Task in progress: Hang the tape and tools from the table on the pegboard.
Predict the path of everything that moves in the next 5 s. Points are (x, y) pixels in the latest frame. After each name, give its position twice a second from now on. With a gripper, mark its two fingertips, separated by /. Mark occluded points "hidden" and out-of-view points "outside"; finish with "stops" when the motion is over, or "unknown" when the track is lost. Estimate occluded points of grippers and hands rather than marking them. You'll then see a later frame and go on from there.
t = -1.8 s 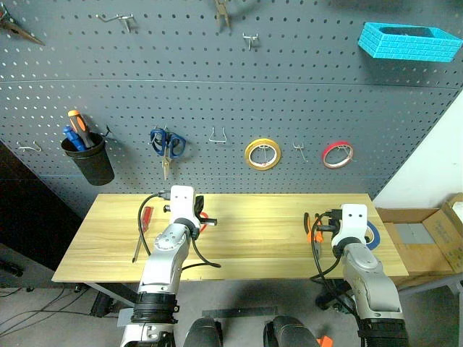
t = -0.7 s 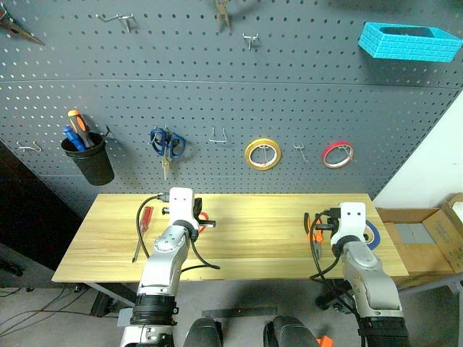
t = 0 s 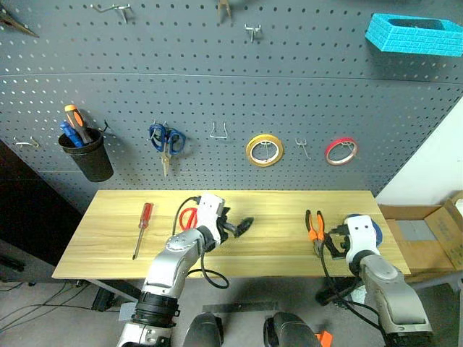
blue tape roll: (363, 231) (364, 215) (367, 208) (371, 202) (375, 200) (376, 203) (363, 191) (344, 167) (324, 142) (312, 142) (301, 136)
orange and black pliers: (316, 233) (316, 219) (319, 213) (321, 207) (321, 206) (322, 206) (321, 208) (320, 211) stops
red-handled scissors: (190, 229) (186, 218) (184, 213) (181, 208) (180, 206) (180, 207) (181, 209) (182, 211) stops
red-handled screwdriver: (143, 228) (134, 219) (130, 215) (125, 211) (124, 209) (123, 210) (125, 212) (128, 213) stops
left gripper: (229, 208)/(253, 218) (284, 210)/(305, 231) (293, 214)/(315, 236) (303, 218)/(325, 242) (305, 216)/(326, 240) (302, 206)/(324, 229) (290, 189)/(313, 210) (274, 169)/(297, 187) (258, 150)/(281, 165) (262, 155)/(286, 169) (263, 185)/(286, 203)
right gripper: (325, 236)/(349, 228) (356, 242)/(378, 226) (353, 226)/(376, 213) (349, 211)/(374, 199) (358, 205)/(372, 200) (361, 215)/(368, 211) (347, 209)/(353, 203) (327, 188)/(334, 181) (307, 166)/(314, 158) (305, 183)/(320, 163) (316, 213)/(339, 199)

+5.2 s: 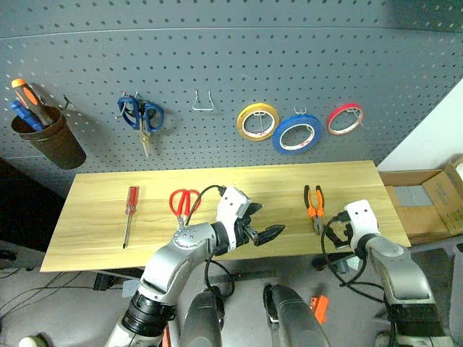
blue tape roll: (297, 134) (316, 125) (314, 124) (316, 124) (317, 125) (314, 124) (321, 125) (333, 125) (321, 132) (316, 143) (312, 149)
orange and black pliers: (315, 209) (315, 199) (310, 189) (309, 189) (308, 191) (305, 189) (305, 192) (320, 209) (304, 173) (285, 112) (268, 71)
red-handled scissors: (183, 213) (181, 205) (180, 203) (180, 203) (182, 202) (182, 202) (184, 201) (186, 200) (184, 205) (189, 210) (193, 212)
red-handled screwdriver: (130, 214) (126, 207) (123, 205) (123, 205) (125, 204) (124, 203) (127, 202) (130, 201) (130, 207) (136, 212) (141, 214)
left gripper: (263, 205)/(285, 226) (257, 206)/(280, 226) (252, 206)/(276, 226) (249, 204)/(274, 222) (245, 202)/(269, 220) (245, 202)/(269, 220) (245, 202)/(269, 220) (245, 202)/(269, 219) (233, 173)/(261, 190) (214, 144)/(247, 158) (192, 138)/(226, 148)
right gripper: (323, 227)/(347, 222) (322, 205)/(349, 201) (321, 193)/(348, 188) (320, 191)/(347, 183) (306, 185)/(329, 176) (292, 184)/(313, 176) (294, 184)/(308, 179) (306, 204)/(318, 192) (292, 167)/(310, 160) (270, 110)/(297, 101) (250, 69)/(281, 64)

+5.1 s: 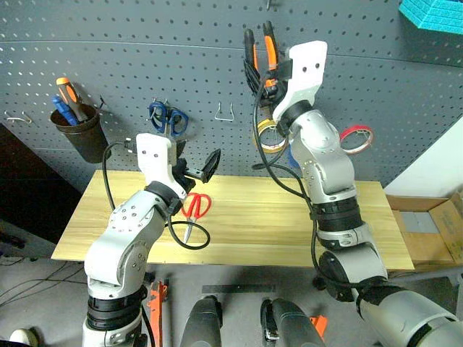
blue tape roll: (311, 150) (329, 153) (335, 154) (336, 153) (333, 153) (334, 154) (339, 154) (345, 153) (345, 153) (340, 149) (328, 140)
orange and black pliers: (263, 64) (248, 50) (248, 52) (252, 54) (250, 69) (248, 74) (243, 73) (240, 71) (250, 86) (247, 88) (226, 81)
red-handled scissors: (194, 213) (201, 211) (206, 208) (208, 206) (208, 206) (208, 206) (208, 206) (209, 204) (210, 203) (206, 204) (195, 204)
red-handled screwdriver: (143, 213) (151, 208) (156, 204) (158, 202) (158, 201) (158, 201) (158, 201) (159, 199) (161, 197) (156, 199) (142, 201)
left gripper: (186, 140)/(220, 150) (181, 139)/(217, 148) (182, 140)/(218, 149) (179, 139)/(214, 148) (174, 140)/(209, 149) (174, 139)/(209, 149) (174, 139)/(210, 148) (175, 139)/(210, 149) (176, 138)/(211, 148) (189, 163)/(220, 170) (187, 205)/(216, 211)
right gripper: (245, 61)/(276, 59) (229, 44)/(260, 46) (231, 43)/(262, 47) (236, 45)/(266, 50) (235, 62)/(267, 60) (232, 67)/(265, 62) (226, 67)/(259, 60) (223, 69)/(258, 65) (227, 100)/(270, 98) (248, 145)/(280, 130) (248, 213)/(268, 185)

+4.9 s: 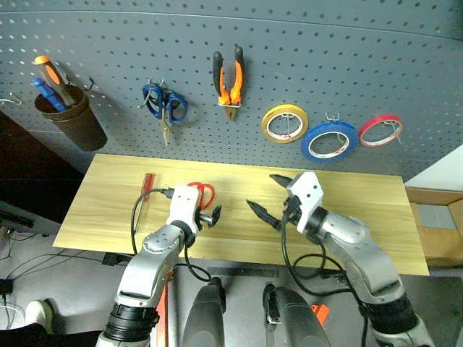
blue tape roll: (329, 142) (326, 137) (327, 136) (326, 136) (325, 137) (325, 141) (327, 145) (321, 144) stops
orange and black pliers: (229, 82) (218, 78) (216, 78) (216, 78) (218, 78) (221, 84) (225, 88) stops
red-handled scissors: (197, 204) (190, 204) (188, 204) (192, 209) (174, 208) (148, 166) (137, 139) (149, 134) (163, 132) (160, 127) (153, 121)
red-handled screwdriver: (144, 200) (135, 202) (135, 202) (135, 202) (135, 202) (138, 206) (142, 207) (141, 208) (141, 208) (141, 210) (142, 205)
left gripper: (192, 200)/(220, 206) (171, 220)/(203, 224) (178, 218)/(190, 219) (186, 222)/(191, 223) (169, 224)/(174, 225) (147, 187)/(155, 187) (139, 160)/(147, 160) (149, 156)/(157, 156) (161, 153)/(169, 153) (156, 161)/(193, 166) (97, 202)/(136, 205)
right gripper: (247, 200)/(270, 175) (250, 249)/(263, 211) (249, 250)/(260, 210) (252, 236)/(265, 199) (272, 198)/(298, 171) (279, 178)/(309, 152) (284, 164)/(317, 141) (285, 163)/(318, 140) (286, 163)/(319, 141) (286, 171)/(319, 150) (232, 211)/(253, 174)

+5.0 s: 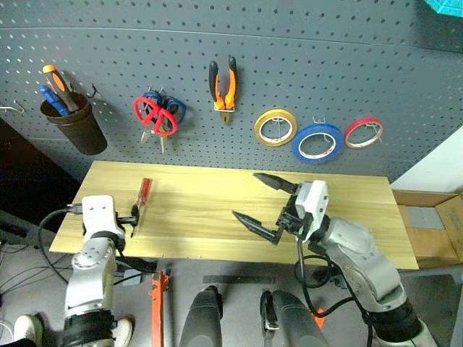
blue tape roll: (318, 143) (328, 134) (336, 127) (334, 124) (337, 134) (335, 142) (338, 143) (331, 141) (332, 142) stops
orange and black pliers: (224, 90) (222, 73) (221, 60) (215, 57) (228, 70) (238, 82) (237, 82) (234, 81) (237, 82) stops
red-handled scissors: (153, 121) (151, 110) (146, 101) (141, 100) (155, 106) (163, 113) (167, 113) (165, 111) (167, 111) (169, 111) (171, 111)
red-handled screwdriver: (142, 205) (137, 197) (133, 192) (131, 189) (108, 145) (78, 67) (73, 31) (70, 23) (61, 17) (53, 11) (59, 28)
left gripper: (97, 202)/(136, 205) (107, 192)/(138, 193) (119, 184)/(138, 183) (129, 183)/(135, 183) (105, 137)/(115, 136) (77, 61)/(86, 61) (70, 21)/(78, 19) (66, 13)/(75, 12) (55, 7)/(65, 6) (43, 0)/(55, 0) (53, 19)/(63, 18)
right gripper: (232, 211)/(253, 174) (221, 210)/(241, 174) (215, 209)/(234, 173) (220, 202)/(241, 168) (227, 175)/(252, 143) (224, 149)/(254, 119) (224, 142)/(254, 116) (226, 148)/(256, 122) (226, 149)/(256, 123) (226, 150)/(257, 124) (228, 152)/(258, 127)

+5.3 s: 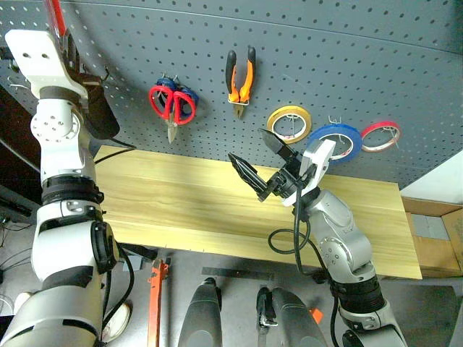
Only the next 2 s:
blue tape roll: (335, 143) (335, 143) (332, 144) (326, 146) (321, 150)
orange and black pliers: (240, 83) (240, 83) (239, 85) (234, 91) (233, 98)
red-handled scissors: (172, 111) (174, 111) (174, 113) (172, 118) (174, 124)
red-handled screwdriver: (62, 38) (66, 71) (76, 93) (86, 102) (100, 110)
left gripper: (59, 30)/(68, 29) (47, 59)/(73, 54) (60, 85)/(100, 81) (122, 127)/(160, 128) (174, 187)/(207, 190)
right gripper: (229, 153)/(259, 129) (229, 153)/(260, 129) (239, 156)/(271, 135) (265, 170)/(301, 153) (293, 192)/(330, 180)

